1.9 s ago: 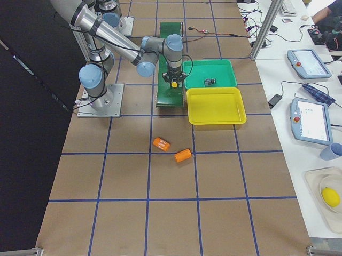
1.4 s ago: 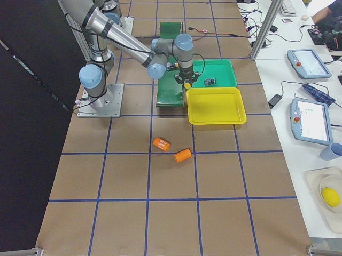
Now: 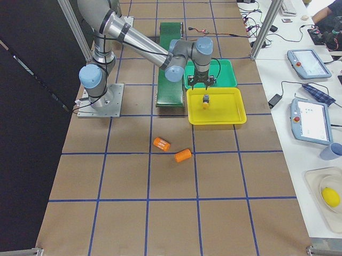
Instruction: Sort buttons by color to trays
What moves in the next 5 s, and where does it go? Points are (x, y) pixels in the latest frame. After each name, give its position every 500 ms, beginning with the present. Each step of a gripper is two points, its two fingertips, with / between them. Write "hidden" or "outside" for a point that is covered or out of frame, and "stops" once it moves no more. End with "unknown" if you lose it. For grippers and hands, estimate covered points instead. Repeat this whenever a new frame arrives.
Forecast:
yellow-capped push button: hidden hidden (172, 76) (172, 78) (172, 80) (172, 82) (172, 84) (181, 86) (194, 88) (205, 92) (207, 102)
robot's right gripper: (193, 90)/(206, 90) (185, 75)/(197, 79) (179, 71)/(189, 78) (179, 69)/(187, 79) (179, 71)/(184, 81) (174, 78)/(178, 89) (173, 80)/(176, 90) (174, 84)/(176, 88) (186, 84)/(188, 88) (208, 91)/(210, 94) (210, 101)/(212, 105)

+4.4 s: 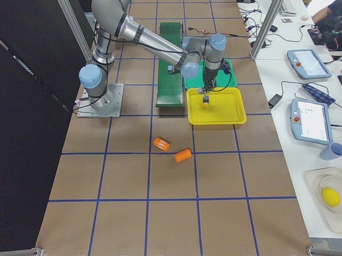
yellow-capped push button: (205, 90) (206, 100) (208, 109) stops
green-capped push button: (174, 69) (174, 72) (174, 74) (174, 76) (174, 78) (174, 80) (174, 82) (176, 81) (182, 76) (188, 73) (194, 75)
robot's right gripper: (205, 89)/(207, 93) (210, 99)/(212, 103) (208, 99)/(213, 107) (197, 87)/(204, 98) (183, 79)/(187, 90) (174, 75)/(177, 86) (171, 76)/(173, 86) (170, 79)/(171, 87) (174, 79)/(174, 84) (188, 69)/(189, 73) (203, 58)/(205, 62)

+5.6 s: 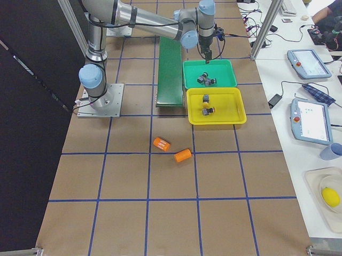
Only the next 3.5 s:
robot's right gripper: (203, 55)/(207, 64) (202, 48)/(206, 58) (192, 30)/(196, 40) (187, 26)/(191, 36) (182, 31)/(186, 40) (183, 29)/(184, 39) stops

